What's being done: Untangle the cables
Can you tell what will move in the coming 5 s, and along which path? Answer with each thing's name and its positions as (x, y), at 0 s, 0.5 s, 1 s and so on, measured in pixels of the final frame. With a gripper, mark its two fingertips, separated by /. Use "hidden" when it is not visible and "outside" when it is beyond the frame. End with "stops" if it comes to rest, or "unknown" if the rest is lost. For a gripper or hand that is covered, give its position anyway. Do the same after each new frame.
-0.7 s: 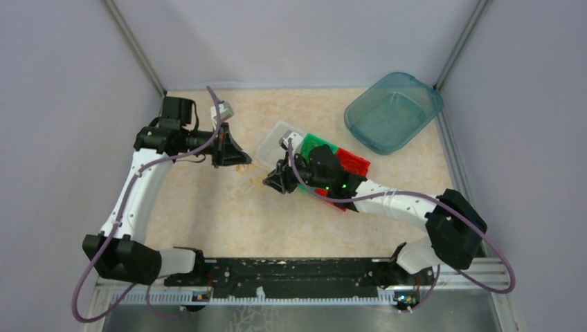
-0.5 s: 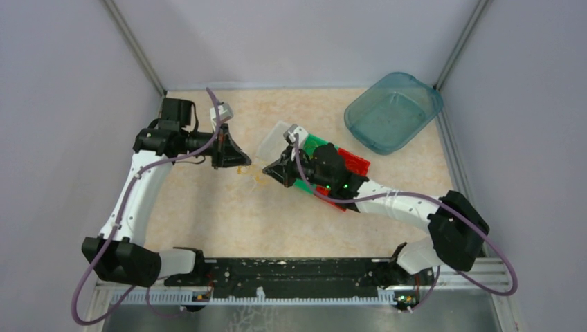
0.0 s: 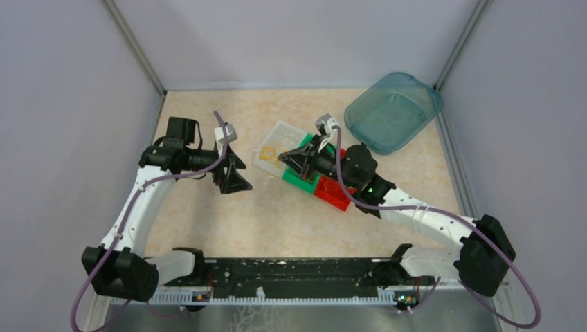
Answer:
yellow cable: (269, 154) (262, 150) (264, 141) (313, 137) (351, 134) (349, 136) (353, 135) (356, 135) (357, 136) (355, 139) (330, 147)
thin white cable: (264, 172) (264, 167) (263, 161) (228, 158) (186, 130) (236, 111) (262, 104) (271, 117) (276, 134) (280, 149) (280, 149)
robot's left gripper: (247, 167)/(253, 186) (254, 169)/(256, 187) (256, 174)/(256, 174) (233, 160)/(233, 160) (192, 107)/(192, 107) (242, 91)/(242, 91) (265, 92)/(265, 92) (273, 103)/(273, 103) (283, 116)/(283, 116) (289, 147)/(289, 147) (283, 124)/(293, 144)
robot's right gripper: (279, 155)/(279, 155) (268, 149)/(268, 149) (270, 144)/(270, 144) (324, 129)/(324, 129) (359, 135)/(359, 135) (355, 137)/(355, 137) (361, 136)/(361, 136) (363, 137)/(363, 137) (366, 137)/(366, 137) (364, 140)/(364, 140) (336, 145)/(336, 145)

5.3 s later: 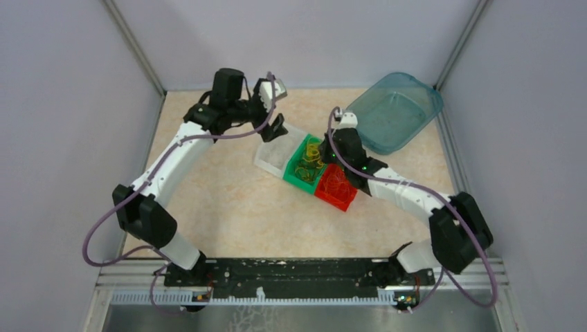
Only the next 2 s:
robot's left gripper: (275, 108)/(287, 130) (218, 113)/(236, 127) (200, 123)/(220, 134) (212, 156)/(230, 162) (210, 161)/(230, 165)
robot's right gripper: (320, 146)/(320, 146) (311, 154)/(321, 153) (331, 106)/(361, 107) (398, 144)/(425, 156) (394, 159)/(419, 169)

